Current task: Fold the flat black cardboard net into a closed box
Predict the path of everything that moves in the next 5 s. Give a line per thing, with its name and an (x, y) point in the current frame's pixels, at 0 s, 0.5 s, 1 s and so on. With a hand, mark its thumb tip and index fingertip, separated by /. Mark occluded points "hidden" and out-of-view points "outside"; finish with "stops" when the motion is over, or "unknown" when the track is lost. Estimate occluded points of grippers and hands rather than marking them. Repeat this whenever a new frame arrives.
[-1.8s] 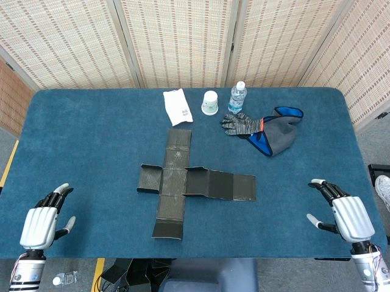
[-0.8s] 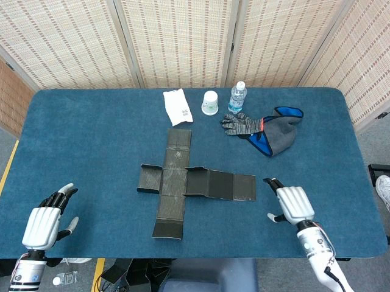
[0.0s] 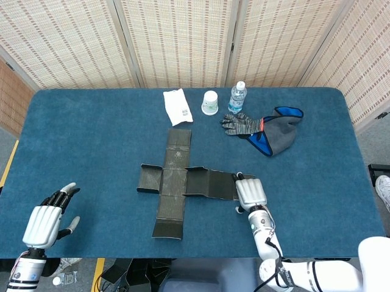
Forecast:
black cardboard box net: (188, 184) (188, 184) (188, 184) (187, 183) (186, 184) (186, 190) (187, 191) (189, 191) (190, 191) (189, 194) (185, 197)
left robot hand: (79, 217)/(75, 184) (79, 218)/(76, 184) (77, 217)/(75, 184) (78, 214)/(75, 181) (80, 207)/(79, 175) (108, 195)/(118, 158) (128, 200)/(142, 167) (138, 202)/(152, 166) (144, 203)/(158, 164) (156, 204)/(164, 163) (164, 211)/(168, 168)
right robot hand: (236, 209)/(238, 173) (228, 203)/(232, 169) (220, 202)/(224, 168) (217, 201)/(221, 168) (214, 200)/(218, 167) (216, 198)/(214, 165) (218, 200)/(215, 167) (219, 200)/(216, 167) (217, 200)/(215, 167) (213, 200)/(206, 167) (203, 197)/(190, 169)

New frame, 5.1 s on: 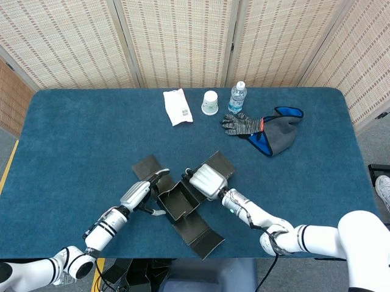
black cardboard box net: (185, 197) (184, 200) (183, 199) (182, 198) (182, 199) (181, 199) (174, 190) (164, 172) (166, 166) (169, 170) (172, 172)
left robot hand: (165, 212)/(169, 170) (166, 219)/(170, 177) (168, 221)/(172, 181) (169, 223)/(171, 184) (171, 223)/(170, 189) (169, 223)/(167, 190) (157, 214)/(151, 182) (145, 199)/(135, 169) (149, 194)/(138, 165) (156, 198)/(149, 169) (161, 204)/(155, 174)
right robot hand: (201, 196)/(187, 170) (193, 196)/(180, 173) (189, 196)/(175, 174) (187, 197)/(173, 174) (188, 196)/(175, 173) (195, 190)/(175, 162) (217, 190)/(202, 154) (234, 196)/(225, 157) (223, 202)/(214, 155) (208, 201)/(199, 153) (193, 196)/(183, 149)

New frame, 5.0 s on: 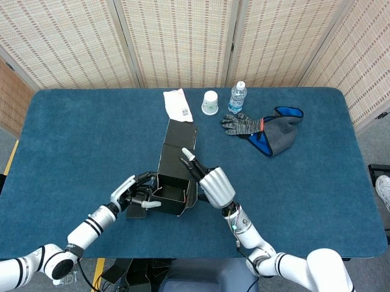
black cardboard box net: (172, 172) (170, 172) (167, 175) (166, 176) (165, 178) (162, 176) (164, 178) (168, 181) (166, 187) (160, 189) (155, 196)
left robot hand: (161, 204)/(155, 174) (163, 206)/(152, 175) (162, 208)/(152, 177) (162, 208)/(152, 178) (163, 209)/(153, 178) (161, 208)/(151, 178) (161, 208)/(152, 177) (163, 209)/(155, 177) (164, 214)/(156, 182) (159, 217)/(152, 183) (156, 220)/(150, 185)
right robot hand: (193, 196)/(183, 149) (188, 193)/(173, 150) (189, 194)/(178, 149) (192, 194)/(184, 146) (188, 187)/(186, 145) (179, 192)/(166, 170) (181, 200)/(168, 182) (183, 208)/(171, 186) (185, 212)/(171, 192) (182, 214)/(167, 193) (179, 214)/(162, 194)

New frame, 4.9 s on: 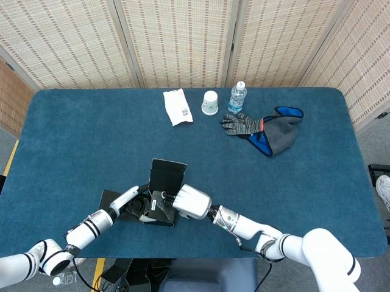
black cardboard box net: (155, 196) (155, 192) (154, 192) (154, 194) (155, 194) (157, 195) (163, 195) (165, 194) (166, 186) (170, 184) (170, 182)
left robot hand: (156, 220)/(150, 185) (155, 220)/(149, 185) (154, 223)/(147, 187) (153, 226)/(148, 188) (152, 228)/(149, 188) (152, 229)/(151, 188) (151, 228)/(155, 187) (151, 226)/(158, 185) (154, 223)/(159, 181) (155, 220)/(160, 178) (151, 217)/(155, 174)
right robot hand: (180, 214)/(163, 193) (178, 214)/(161, 196) (176, 216)/(158, 199) (176, 219)/(158, 203) (177, 222)/(158, 207) (178, 225)/(160, 211) (179, 227)/(165, 214) (180, 223)/(168, 211) (183, 217)/(172, 202) (194, 205)/(172, 181) (211, 209)/(191, 173)

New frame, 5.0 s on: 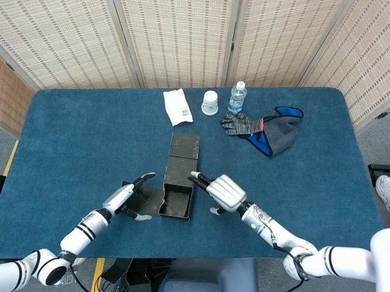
black cardboard box net: (170, 182) (169, 182) (168, 182) (168, 182) (166, 179) (182, 165) (181, 162) (178, 162) (176, 165) (179, 167) (179, 170)
left robot hand: (151, 217)/(155, 174) (147, 214)/(149, 170) (143, 211)/(142, 166) (139, 208)/(136, 163) (135, 205)/(131, 159) (123, 190)/(110, 146) (127, 185)/(108, 143) (130, 182)/(113, 139) (134, 182)/(121, 134) (138, 175)/(121, 127) (146, 172)/(140, 135)
right robot hand: (211, 209)/(191, 173) (205, 220)/(197, 182) (199, 227)/(200, 187) (190, 222)/(195, 182) (182, 216)/(193, 181) (190, 203)/(204, 173) (195, 197)/(211, 169) (197, 196)/(212, 169) (192, 201)/(206, 173) (190, 206)/(203, 176) (190, 209)/(201, 177)

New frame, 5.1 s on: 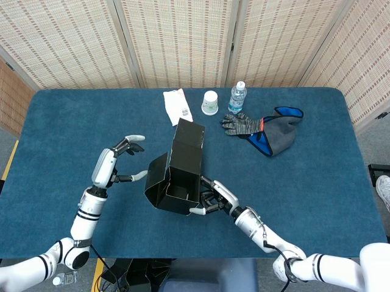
left robot hand: (147, 172)/(144, 137) (143, 175)/(143, 145) (147, 181)/(150, 151) (151, 186)/(154, 161) (151, 189)/(153, 166) (154, 193)/(154, 174) (161, 199)/(161, 183) (164, 201)/(166, 187) (163, 200)/(170, 187) (160, 203)/(174, 187) (158, 206)/(175, 191)

